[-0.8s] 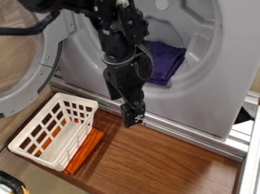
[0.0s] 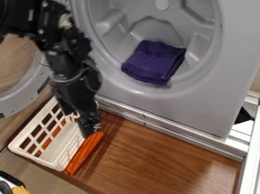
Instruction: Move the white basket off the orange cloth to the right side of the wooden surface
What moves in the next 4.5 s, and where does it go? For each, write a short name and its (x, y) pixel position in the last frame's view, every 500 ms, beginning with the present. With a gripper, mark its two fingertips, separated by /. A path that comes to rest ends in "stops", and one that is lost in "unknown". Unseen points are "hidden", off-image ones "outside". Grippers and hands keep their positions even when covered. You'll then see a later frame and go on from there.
white plastic basket: (56, 132) (56, 132) (56, 132) (55, 131) (63, 129) (93, 129) (132, 143) (152, 160) (163, 166) (171, 170)
black robot gripper: (68, 114)/(86, 137) (63, 126)/(83, 144) (63, 135)/(78, 146) (67, 136)/(76, 142) (76, 132)/(83, 138) (106, 133)/(113, 140) (147, 149)/(154, 158) (166, 165)/(178, 177) (173, 168)/(193, 186) (179, 171)/(204, 192)

